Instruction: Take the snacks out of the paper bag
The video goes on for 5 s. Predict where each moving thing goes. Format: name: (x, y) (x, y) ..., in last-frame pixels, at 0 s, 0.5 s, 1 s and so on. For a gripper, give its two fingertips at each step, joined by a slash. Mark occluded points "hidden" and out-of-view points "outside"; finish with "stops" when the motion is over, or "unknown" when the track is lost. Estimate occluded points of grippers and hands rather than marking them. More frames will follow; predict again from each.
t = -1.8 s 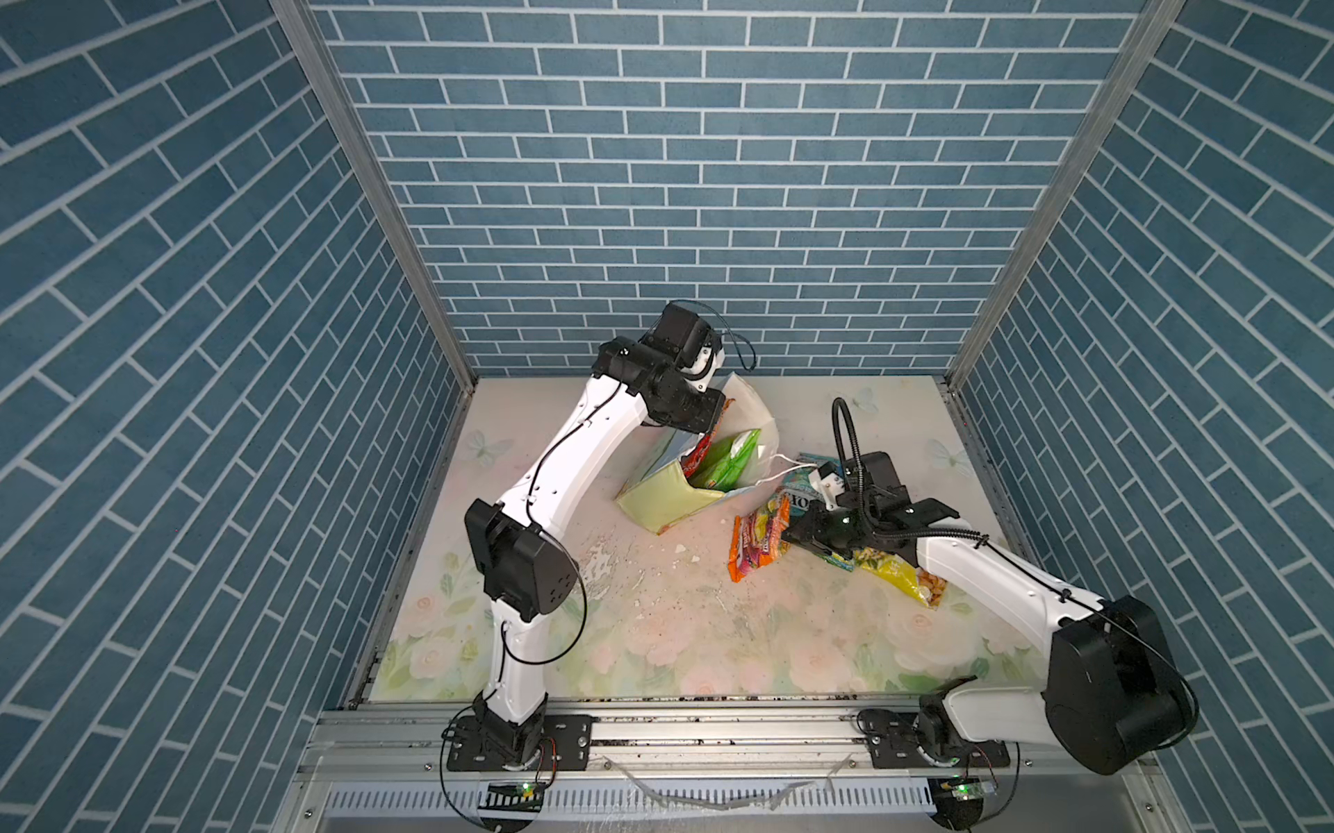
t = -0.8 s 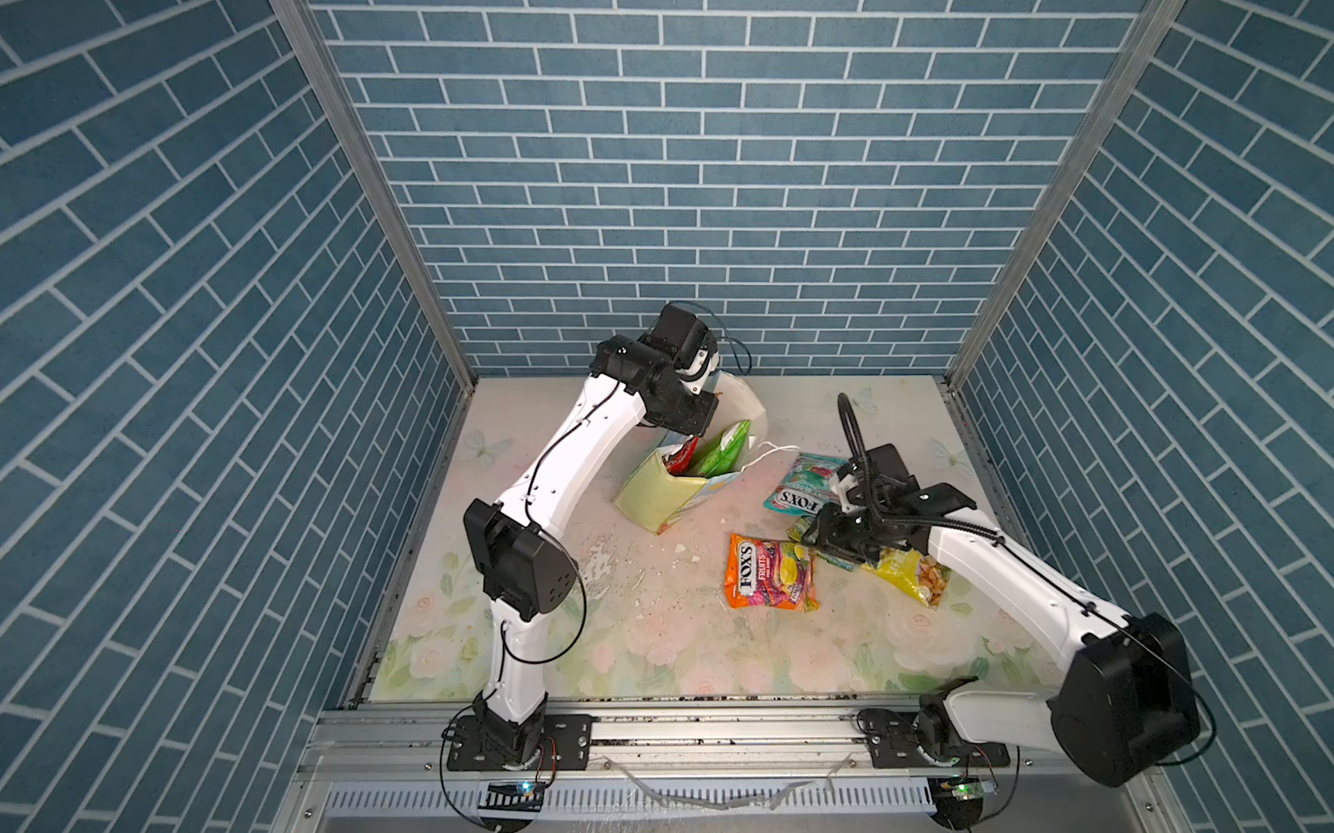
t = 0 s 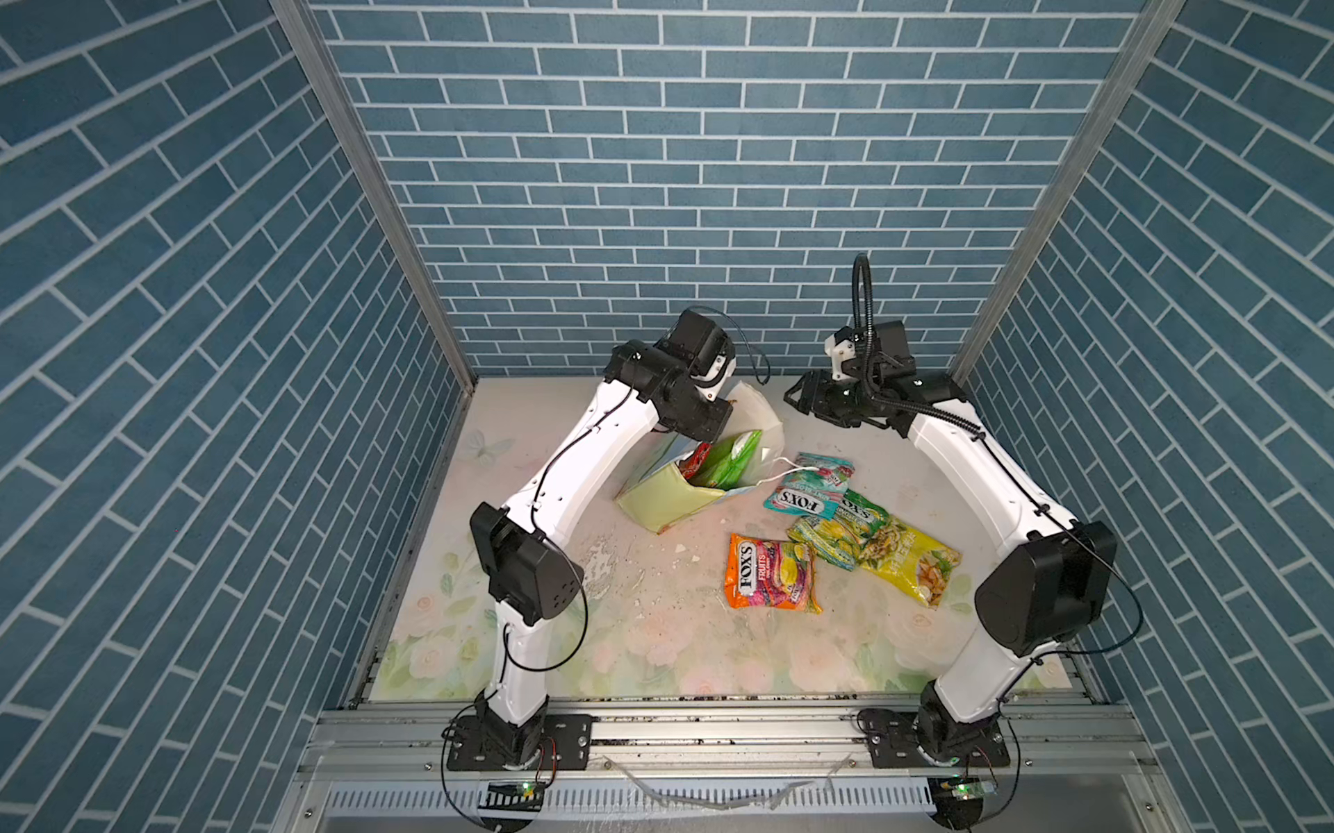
pastel paper bag: (702, 462) (706, 468) (709, 474) (708, 482) (704, 491) (704, 494) stops
green chips bag: (721, 464) (727, 474) (733, 483) (729, 497) (717, 512) (718, 513) (719, 514) (723, 512) (738, 510) stops
red snack bag: (696, 454) (708, 457) (719, 459) (715, 472) (700, 491) (704, 491) (708, 491) (718, 489) (735, 484) stops
left gripper: (704, 439)/(711, 437) (710, 443)/(716, 441) (715, 446)/(721, 444) (717, 463)/(723, 460) (717, 489)/(723, 485) (709, 487)/(715, 484) (705, 483)/(711, 481) (717, 475)/(724, 473) (732, 470)/(739, 468) (741, 466)/(747, 464) (741, 463)/(747, 461)
right gripper: (786, 392)/(788, 402) (787, 417)/(789, 427) (788, 442)/(790, 452) (779, 469)/(781, 479) (763, 498)/(765, 508) (764, 500)/(766, 510) (767, 497)/(770, 508) (765, 488)/(769, 499) (751, 497)/(755, 509) stops

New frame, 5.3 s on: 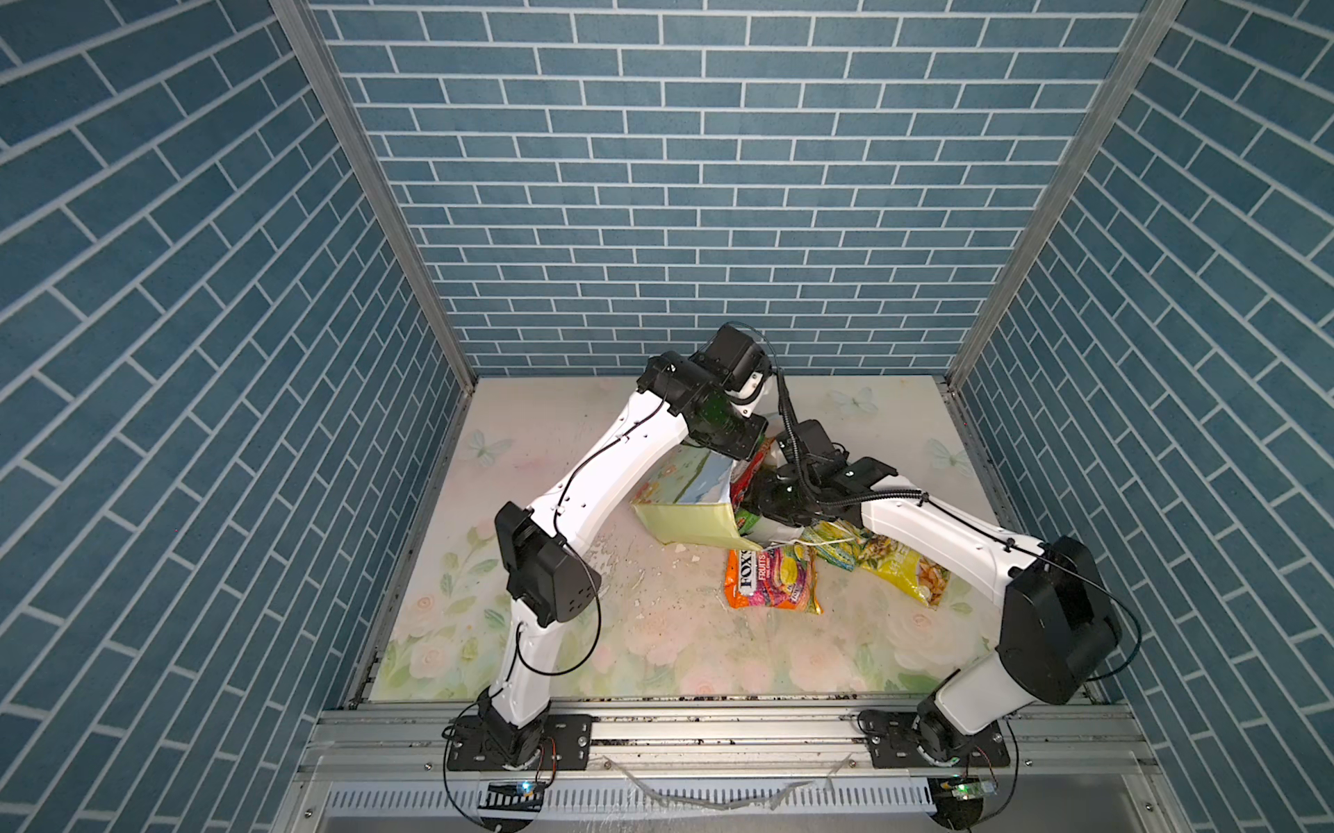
pastel paper bag: (715, 494) (715, 491) (720, 490) (723, 486) (721, 482) (721, 476) (719, 473) stops
green chips bag: (744, 508) (744, 504) (751, 500) (752, 491) (747, 468) (742, 452) (740, 429) (743, 413) (747, 399) (749, 389) (752, 361)
red snack bag: (742, 477) (740, 475) (743, 473) (739, 469) (715, 470) (707, 466) (707, 461) (708, 459) stops
left gripper: (740, 458)/(746, 456) (736, 454)/(742, 452) (734, 452)/(740, 450) (736, 451)/(742, 449) (734, 449)/(740, 447) (724, 444)/(730, 442) (706, 437)/(712, 435) (698, 431)/(708, 427) (693, 426)/(707, 420) (680, 411)/(695, 401) (634, 411)/(647, 400)
right gripper: (740, 491)/(744, 508) (744, 496)/(746, 504) (756, 492)/(758, 499) (762, 482)/(764, 489) (755, 450)/(757, 456) (749, 429)/(751, 435) (741, 408)/(744, 414) (747, 387)/(750, 394) (757, 367)/(759, 373) (759, 359)/(761, 365) (762, 335)/(764, 342)

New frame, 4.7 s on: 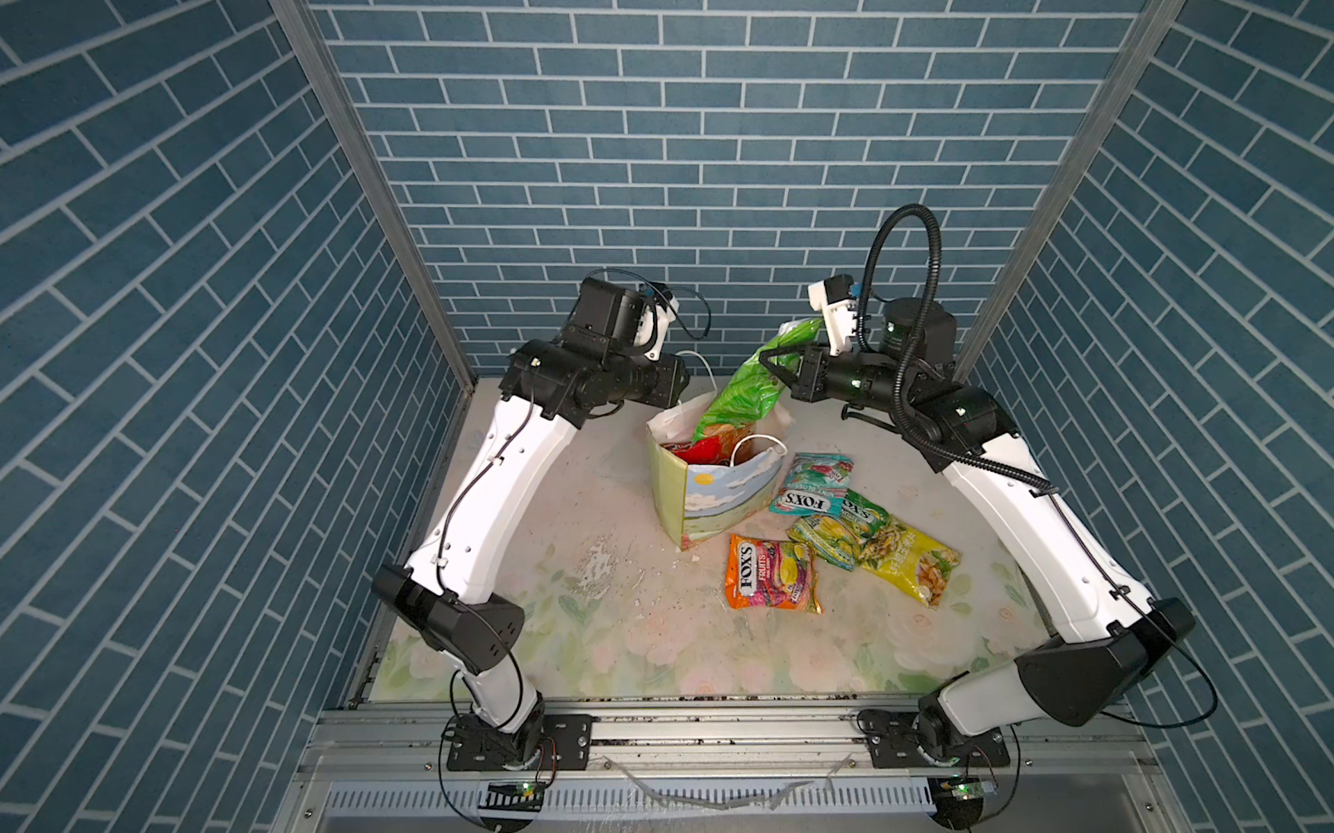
green chips bag: (750, 381) (754, 343) (684, 388) (641, 452) (642, 534) (647, 544) (635, 548) (624, 546) (616, 544) (636, 542) (646, 534)
left gripper: (671, 406)/(686, 396) (601, 415)/(612, 403) (574, 424)/(584, 411) (569, 434)/(580, 421) (569, 437)/(579, 425) (558, 437)/(569, 425) (549, 435)/(559, 423) stops
right gripper: (759, 354)/(761, 360) (764, 319)/(766, 325) (704, 354)/(706, 360) (649, 420)/(651, 426) (630, 518)/(634, 524) (637, 528)/(643, 533) (621, 538)/(631, 544) (592, 537)/(603, 544) (565, 536)/(577, 542) (581, 521)/(592, 527) (635, 486)/(643, 495)

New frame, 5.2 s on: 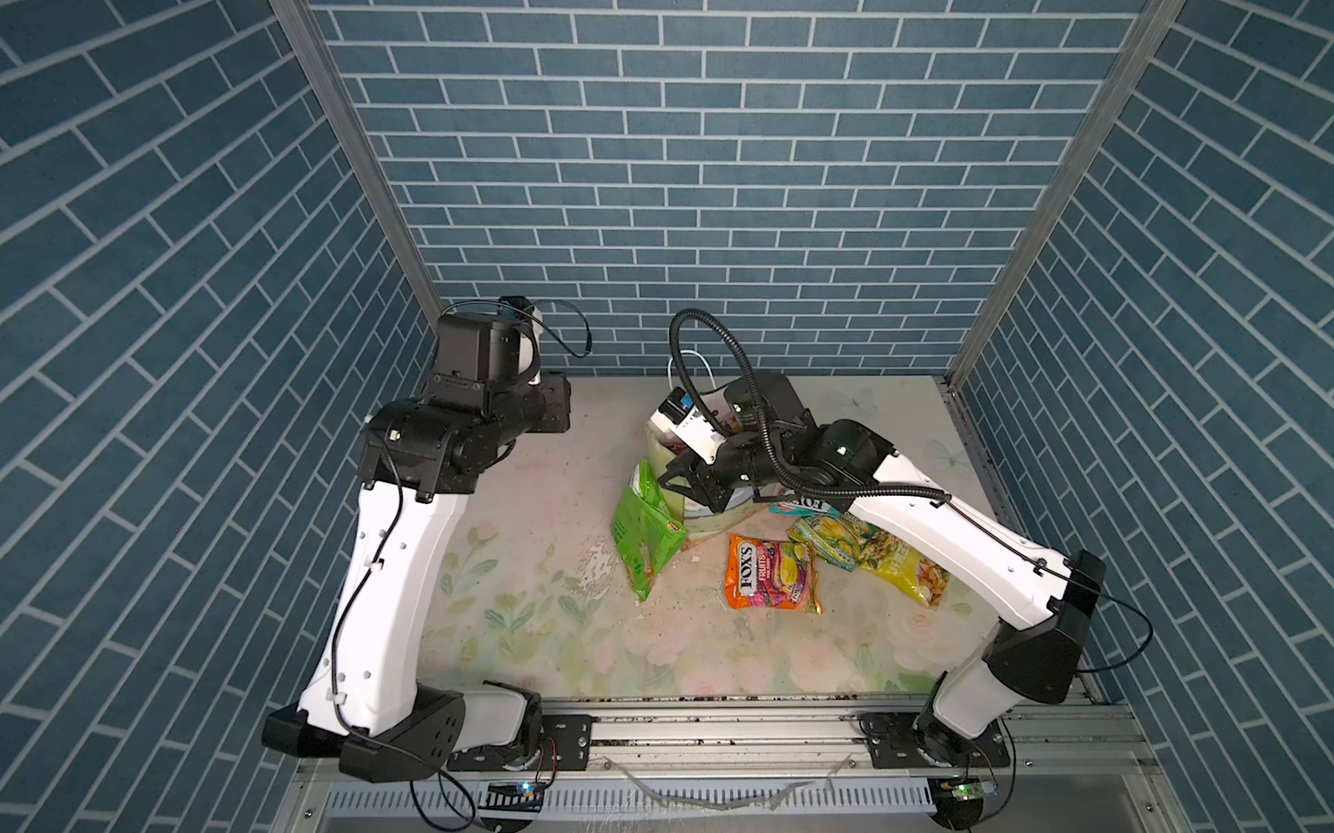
green chips bag: (646, 531) (646, 531) (640, 533) (610, 542) (596, 547) (577, 567) (567, 579) stops
left gripper: (554, 429)/(565, 416) (557, 429)/(567, 416) (559, 431)/(569, 419) (557, 433)/(568, 420) (557, 435)/(567, 422) (555, 437)/(566, 424) (575, 436)/(587, 423) (615, 433)/(629, 421) (637, 427)/(649, 419) (660, 423)/(673, 416) (679, 421)/(695, 414)
right gripper: (659, 477)/(665, 487) (694, 523)/(707, 535) (682, 556)/(694, 564) (628, 562)/(641, 569) (594, 566)/(606, 571) (588, 574)/(598, 578) (617, 548)/(627, 554) (705, 454)/(712, 464) (785, 386)/(789, 396) (792, 392)/(796, 402) (795, 398)/(797, 408)

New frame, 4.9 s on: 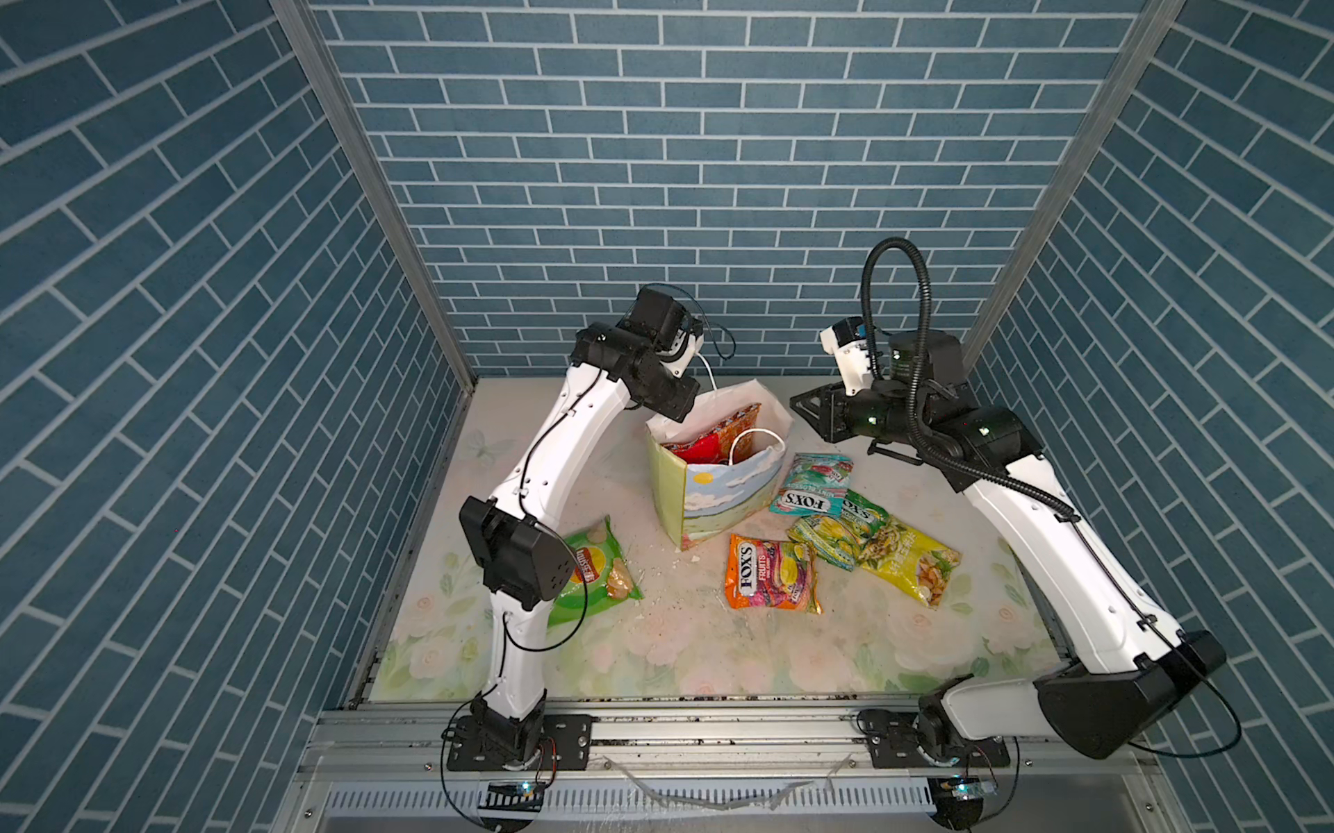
left gripper: (675, 421)/(690, 414) (694, 422)/(713, 411) (710, 437)/(731, 424) (715, 446)/(736, 434) (715, 448)/(735, 436) (717, 446)/(731, 439) (721, 443)/(727, 439) (721, 442)/(727, 438) (721, 436)/(727, 432) (720, 428)/(726, 423) (718, 420)/(724, 416)
right gripper: (790, 398)/(792, 408) (817, 398)/(819, 407) (832, 398)/(834, 406) (842, 396)/(844, 406) (846, 396)/(848, 406) (845, 396)/(847, 406) (843, 396)/(845, 406) (839, 399)/(841, 408) (831, 403)/(833, 412) (817, 410)/(820, 418) (810, 414)/(812, 422)

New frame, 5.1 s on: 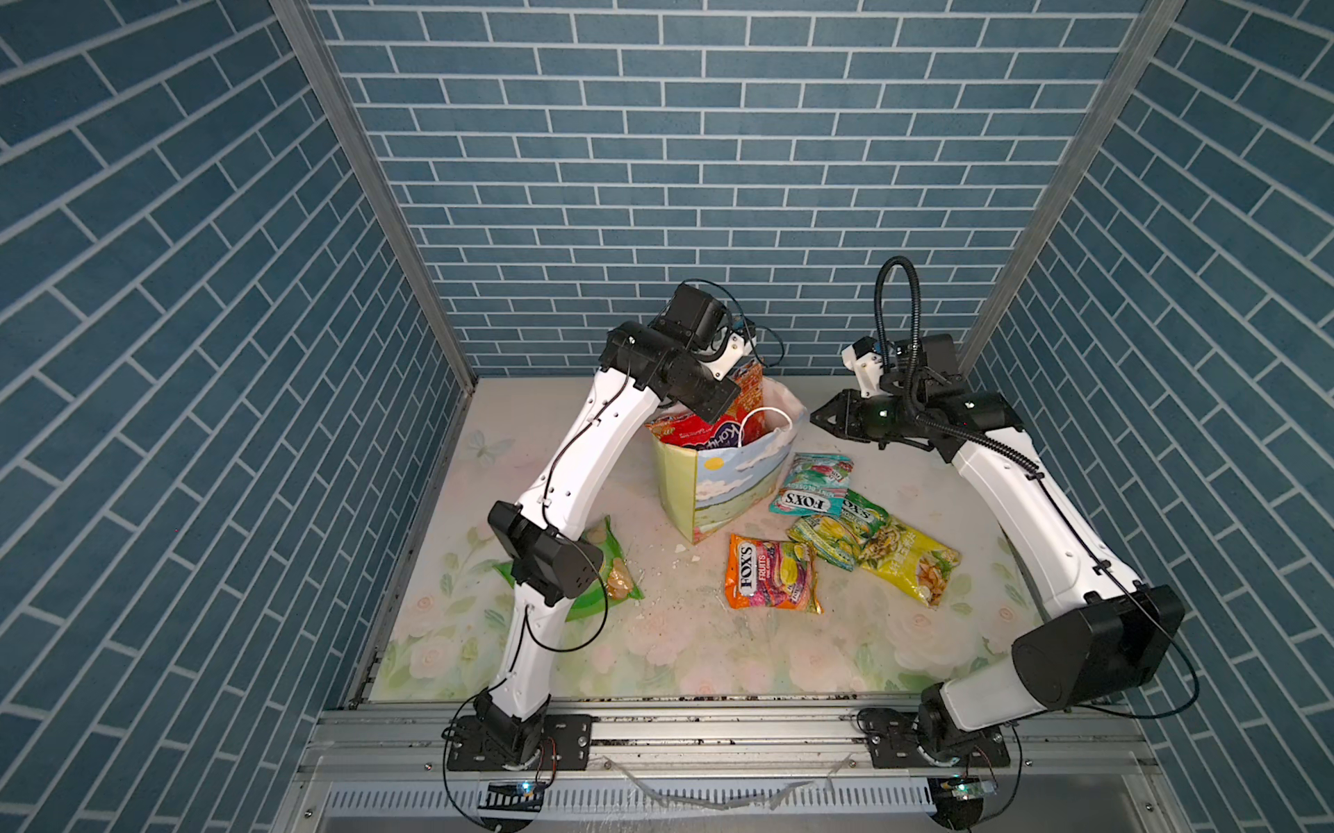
red snack bag: (715, 421) (713, 410) (713, 394) (712, 378) (706, 363) (688, 349) (656, 359) (619, 375) (598, 406) (573, 439) (581, 466)
left gripper: (717, 419)/(723, 414) (713, 408)/(720, 403) (707, 393)/(714, 389) (698, 379)/(704, 375) (683, 369)/(689, 365) (657, 364)/(664, 359) (631, 371)/(637, 367) (604, 383)/(611, 379) (590, 404)/(596, 400) (577, 423)/(584, 419) (588, 444)/(594, 439)

